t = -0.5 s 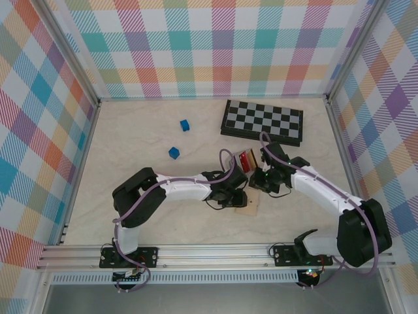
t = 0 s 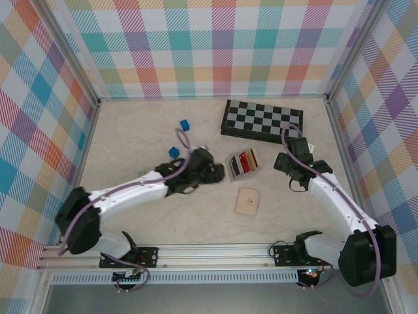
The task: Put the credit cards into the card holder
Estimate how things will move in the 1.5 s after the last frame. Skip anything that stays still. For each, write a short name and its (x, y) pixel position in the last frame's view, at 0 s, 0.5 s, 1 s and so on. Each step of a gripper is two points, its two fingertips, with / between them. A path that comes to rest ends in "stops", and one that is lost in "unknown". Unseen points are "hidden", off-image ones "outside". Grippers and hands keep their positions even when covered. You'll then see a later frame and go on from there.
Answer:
robot's left gripper: (200, 173)/(220, 171) (117, 167)/(140, 159) (124, 159)/(147, 154) (128, 158)/(150, 154)
robot's right gripper: (282, 162)/(301, 169) (282, 156)/(302, 157) (276, 155)/(298, 156) (279, 151)/(301, 153)

